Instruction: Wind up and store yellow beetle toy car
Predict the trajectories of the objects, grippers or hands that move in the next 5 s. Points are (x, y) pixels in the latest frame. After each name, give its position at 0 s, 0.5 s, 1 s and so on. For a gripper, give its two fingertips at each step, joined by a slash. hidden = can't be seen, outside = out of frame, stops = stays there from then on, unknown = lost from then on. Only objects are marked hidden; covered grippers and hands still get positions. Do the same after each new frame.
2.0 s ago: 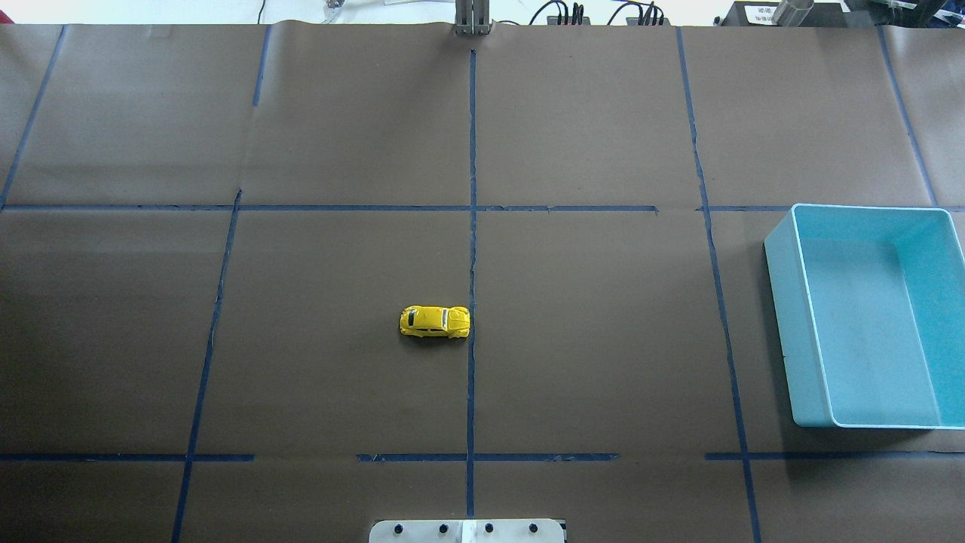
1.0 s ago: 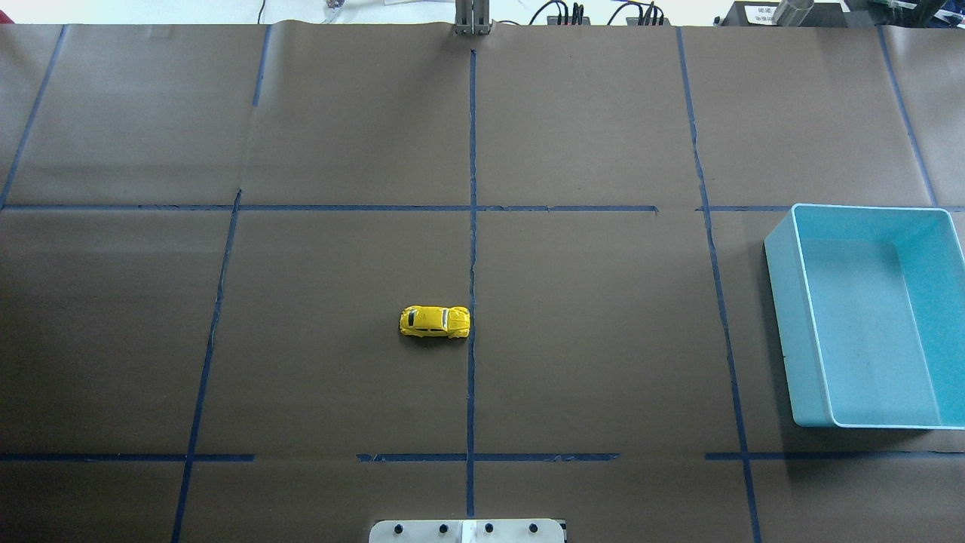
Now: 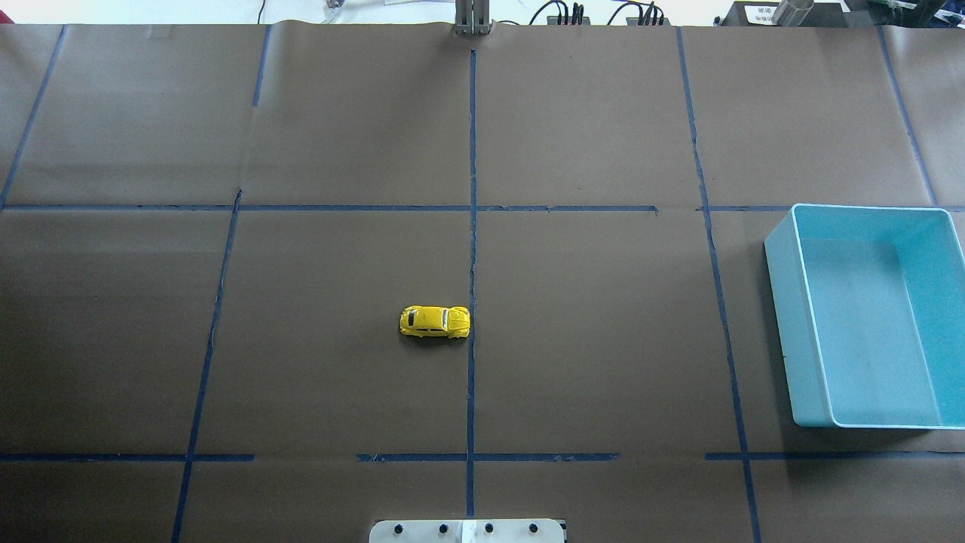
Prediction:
robot's left gripper: outside outside outside (79, 157)/(124, 205) (203, 190)/(227, 249) (295, 213)/(298, 275) (348, 215)/(348, 274) (405, 262)/(404, 320) (431, 284)/(431, 339) (437, 284)/(436, 338) (444, 288)/(443, 342)

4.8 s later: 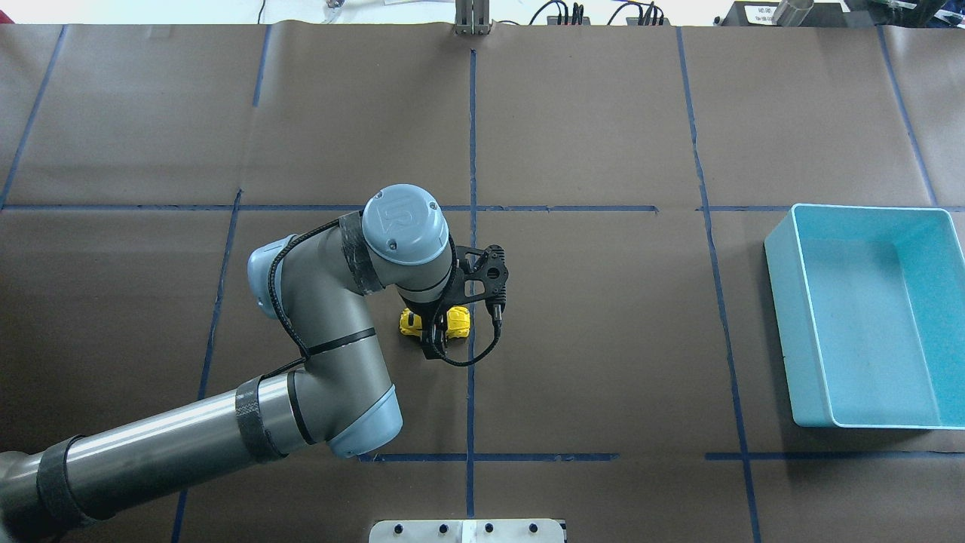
yellow beetle toy car: (434, 321) (434, 321) (434, 321) (434, 321) (439, 317) (437, 302) (437, 299) (436, 300) (433, 303) (418, 305) (391, 302)
robot's left gripper: (442, 288)/(441, 342) (448, 290)/(446, 343) (449, 295)/(447, 348) (450, 301)/(449, 345) (455, 303)/(454, 332) (455, 284)/(453, 314) (455, 281)/(454, 311) (459, 280)/(458, 309) (451, 283)/(450, 313) (437, 289)/(435, 318) (408, 286)/(406, 315)

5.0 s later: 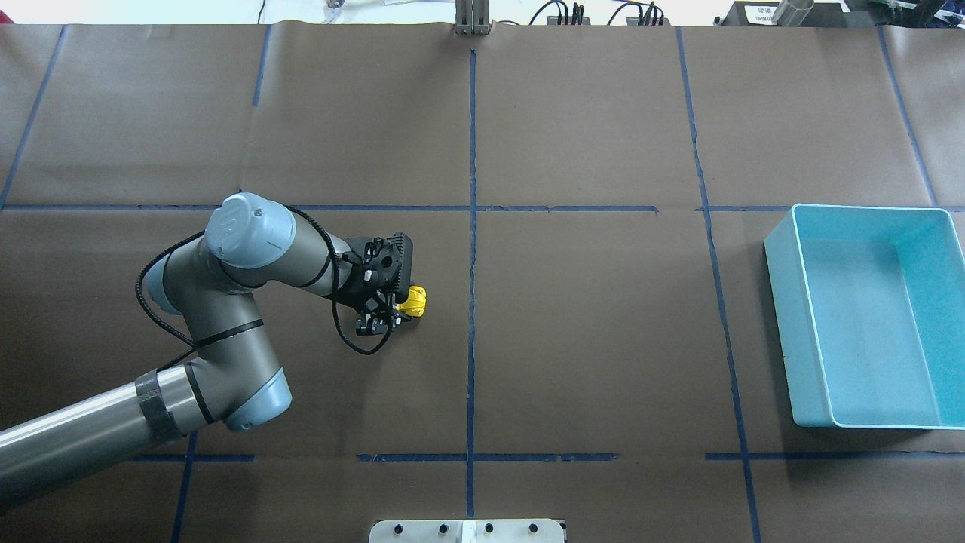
yellow beetle toy car: (391, 302) (383, 306) (375, 311) (465, 323) (603, 339) (742, 354) stops
robot's left gripper: (408, 286)/(406, 315) (353, 287)/(349, 316) (298, 272)/(291, 319) (273, 255)/(267, 307) (231, 225)/(232, 272) (176, 199)/(190, 241) (52, 174)/(88, 205) outside outside outside outside
robot's right gripper: outside outside outside outside outside outside outside outside outside (894, 299)/(916, 247) (785, 324)/(791, 264)

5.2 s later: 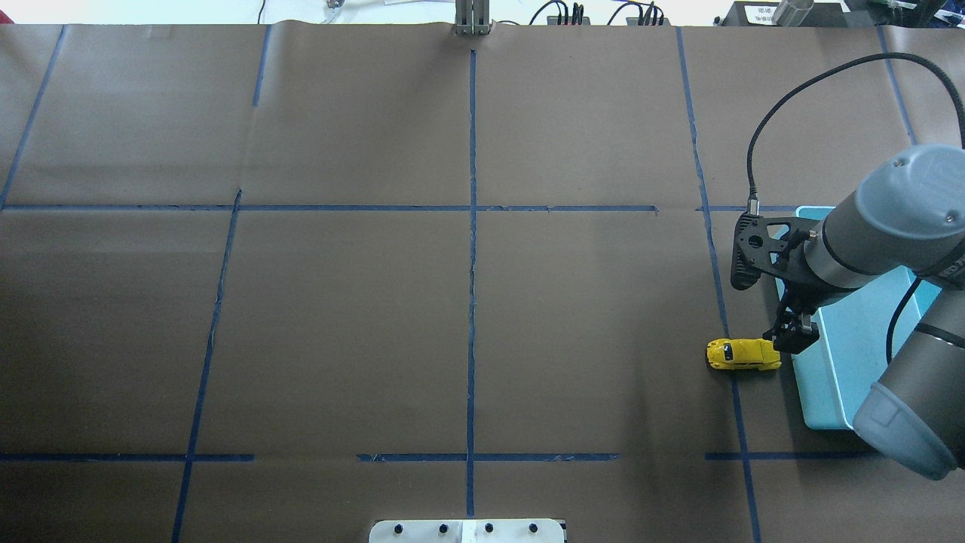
yellow beetle toy car: (742, 354) (742, 354) (742, 354) (742, 353) (756, 349) (778, 343) (824, 329) (872, 313) (886, 306) (882, 310) (875, 316)
robot's right gripper: (768, 338)/(770, 279) (761, 365)/(755, 308) (756, 371)/(749, 315) (754, 369)/(747, 320) (750, 360)/(747, 332) (784, 361)/(781, 331) (834, 344)/(828, 313) (891, 322)/(880, 293) (904, 316)/(893, 288) (893, 319)/(885, 293) (884, 327)/(876, 302)

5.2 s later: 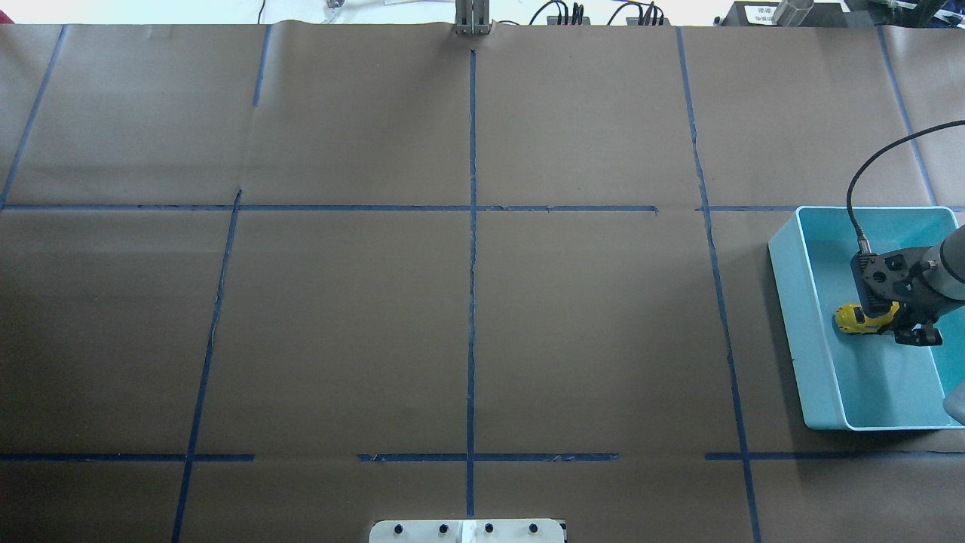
robot's right gripper: (882, 329)/(874, 304) (878, 331)/(871, 306) (875, 338)/(866, 304) (895, 343)/(881, 285) outside outside outside outside outside outside outside

